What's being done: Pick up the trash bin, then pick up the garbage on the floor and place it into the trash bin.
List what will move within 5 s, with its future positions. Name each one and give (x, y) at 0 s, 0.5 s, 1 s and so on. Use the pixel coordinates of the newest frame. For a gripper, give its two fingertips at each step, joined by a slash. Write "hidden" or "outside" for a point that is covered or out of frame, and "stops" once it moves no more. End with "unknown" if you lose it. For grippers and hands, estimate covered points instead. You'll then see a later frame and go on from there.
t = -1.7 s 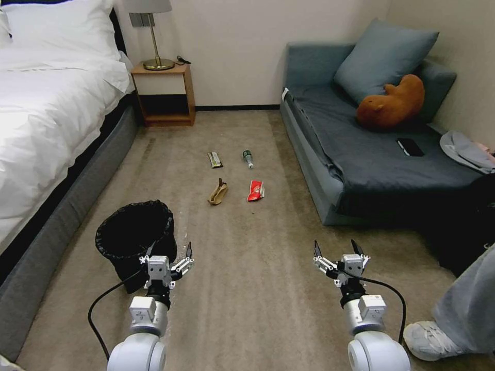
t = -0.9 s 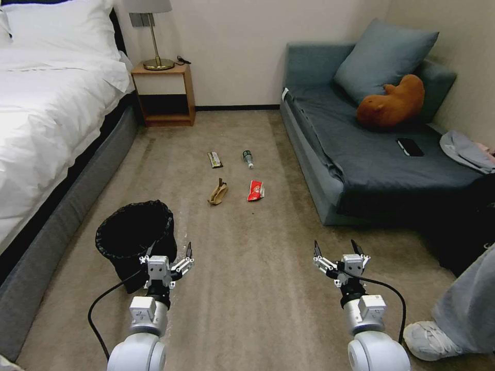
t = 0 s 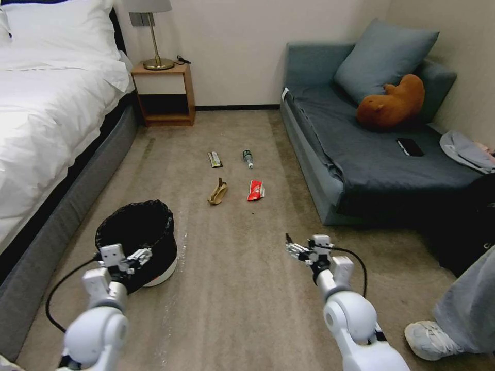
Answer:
trash bin with black liner: (138, 244) (138, 244) (138, 244) (138, 244) (138, 244) (138, 244) (138, 244) (138, 244) (138, 242) (128, 240) (119, 239)
robot's left gripper: (109, 250)/(144, 242) (86, 230)/(125, 223) (66, 233)/(105, 224) (57, 231)/(94, 223) (53, 235)/(90, 229) (64, 235)/(98, 229) (80, 235)/(112, 229) (93, 236)/(113, 232) (104, 236)/(107, 235) (91, 224)/(93, 224) (82, 218)/(84, 218)
robot's right gripper: (314, 236)/(284, 236) (304, 231)/(276, 232) (304, 237)/(276, 239) (299, 241)/(271, 243) (288, 241)/(261, 245) (285, 239)/(258, 243) (283, 239)/(256, 244) (282, 239)/(255, 243) (278, 241)/(251, 246) (275, 243)/(248, 248) (272, 243)/(245, 249)

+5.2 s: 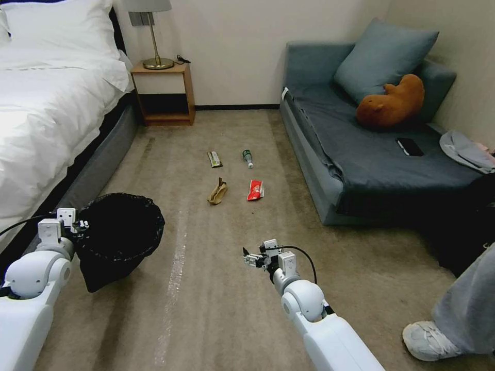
trash bin with black liner: (118, 238) (116, 240) (112, 241) (112, 241) (111, 240) (108, 243) (104, 246) (102, 248) (101, 250) stops
crumpled brown paper bag: (218, 192) (218, 192) (217, 196) (217, 203) (215, 212) (215, 220) (213, 229) (212, 239) (211, 252) (209, 266) (206, 279)
red snack packet: (256, 191) (256, 191) (255, 194) (257, 201) (256, 209) (258, 216) (258, 225) (259, 235) (260, 247) (260, 260) (259, 273)
robot's left gripper: (82, 218)/(84, 218) (81, 219)/(83, 219) (78, 220)/(79, 220) (77, 220)/(79, 220) (76, 220)/(78, 220) (73, 222)/(75, 222) (67, 226)/(69, 226) (66, 228)/(68, 227) (64, 228)/(66, 228) stops
robot's right gripper: (270, 243)/(244, 250) (268, 242)/(243, 249) (268, 243)/(243, 250) (268, 244)/(242, 252) (267, 246)/(241, 253) (265, 248)/(240, 256) (260, 251)/(235, 260) (259, 252)/(234, 262) (258, 255)/(232, 265) stops

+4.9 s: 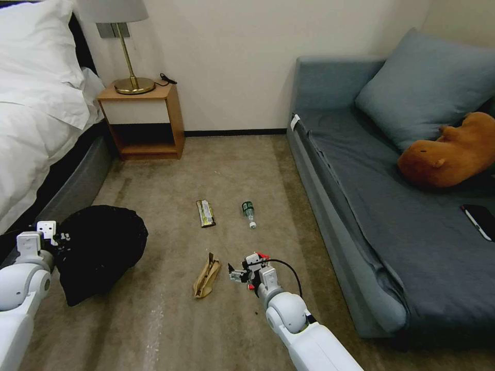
trash bin with black liner: (99, 251) (102, 252) (103, 250) (96, 239) (101, 236) (109, 235) stops
crumpled brown paper bag: (207, 277) (204, 290) (203, 299) stops
red snack packet: (259, 271) (260, 282) (261, 291) stops
robot's left gripper: (63, 231)/(65, 231) (64, 236)/(66, 236) (66, 228)/(68, 228) (54, 218)/(56, 218) (61, 216)/(63, 216) (70, 213)/(71, 213) (73, 213)/(75, 213) (75, 215)/(76, 215) (71, 214)/(72, 214) stops
robot's right gripper: (254, 256)/(229, 266) (250, 258)/(225, 270) (236, 263)/(212, 278) (205, 278)/(182, 298) (194, 294)/(172, 316) (204, 296)/(184, 317) (200, 299)/(182, 318) (201, 301)/(195, 309) (200, 303)/(200, 303) (202, 303)/(202, 303) (203, 301)/(199, 306)

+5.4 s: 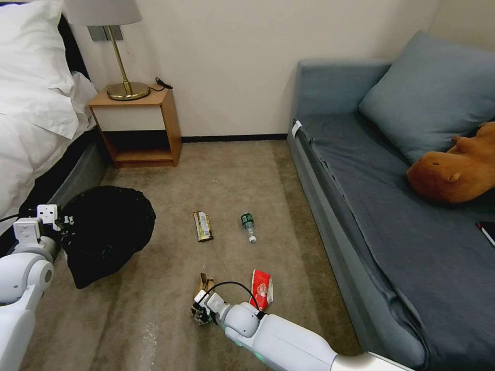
trash bin with black liner: (106, 233) (107, 233) (107, 233) (107, 233) (115, 235) (119, 235) (122, 235) (124, 236) stops
crumpled brown paper bag: (203, 298) (207, 298) (208, 295) (208, 292) (207, 259) (187, 215) (151, 195) (134, 197) (138, 207) (138, 223) (137, 238)
robot's left gripper: (68, 213)/(70, 213) (71, 213)/(72, 213) (67, 211)/(69, 211) (69, 212)/(71, 212) (78, 214)/(80, 214) (83, 215)/(85, 215) (86, 216)/(88, 216) (89, 215)/(90, 215) (91, 215)/(92, 215) (91, 216)/(93, 216) (95, 219)/(97, 219)
robot's right gripper: (205, 296)/(194, 311) (210, 299)/(195, 320) (208, 304)/(200, 314) (206, 303)/(206, 303) (205, 272)/(205, 273) (185, 227)/(185, 227) (139, 213)/(139, 213) (140, 223)/(140, 223) (138, 227)/(133, 231) (148, 221)/(129, 238) (155, 198)/(131, 220)

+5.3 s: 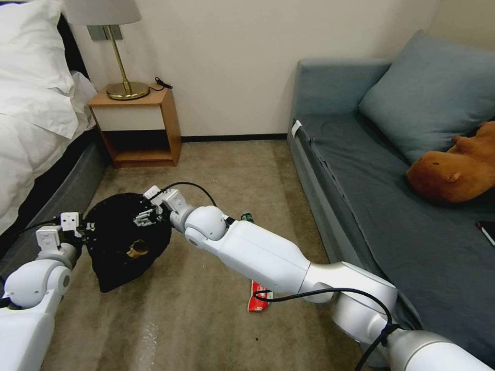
red snack packet: (261, 291) (261, 291) (261, 291) (261, 291) (261, 291) (261, 291) (259, 283) (257, 271) (254, 258) (215, 235) (166, 208)
robot's left gripper: (89, 218)/(90, 218) (82, 220)/(84, 220) (85, 222)/(86, 222) (87, 222)/(89, 222) (88, 221)/(89, 221) (89, 221)/(90, 221) (88, 222)/(90, 222) (89, 223)/(91, 223) (88, 223)/(90, 223) (92, 224)/(94, 224) (99, 222)/(101, 222)
robot's right gripper: (159, 194)/(134, 215) (217, 213)/(198, 235) (265, 242)/(247, 261) (277, 259)/(258, 277) (274, 271)/(256, 290) (278, 279)/(260, 297) (271, 287)/(260, 300) (266, 291)/(264, 293) (264, 268)/(264, 268) (248, 205)/(248, 205) (182, 165)/(182, 165)

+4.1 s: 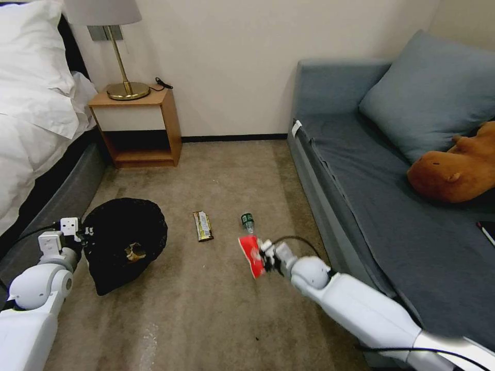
trash bin with black liner: (124, 243) (128, 243) (133, 242) (136, 241) (137, 240) (130, 242) (117, 241) (102, 239) (91, 238) (86, 238) (86, 240)
crumpled brown paper bag: (135, 252) (140, 250) (144, 249) (148, 248) (150, 248) (142, 251) (129, 250) (113, 247) (103, 246) (98, 245) (99, 248)
red snack packet: (254, 256) (205, 229) (156, 203) (129, 198) (135, 226) (138, 238) (129, 241) (113, 239) (103, 237) (98, 237) (99, 240)
robot's left gripper: (89, 224)/(91, 224) (94, 224)/(95, 224) (100, 221)/(101, 221) (102, 220)/(103, 220) (107, 221)/(108, 221) (103, 223)/(105, 223) (78, 222)/(79, 222) (65, 221)/(66, 221) (50, 219)/(51, 219) (47, 220)/(48, 219) (49, 223)/(51, 223)
robot's right gripper: (262, 259)/(262, 259) (241, 191)/(241, 191) (168, 170)/(168, 170) (131, 201)/(131, 201) (148, 226)/(147, 226) (157, 219)/(144, 231) (189, 201)/(166, 217) (210, 197)/(187, 211) (239, 208)/(216, 219) (241, 215)/(220, 227) (239, 217)/(217, 228)

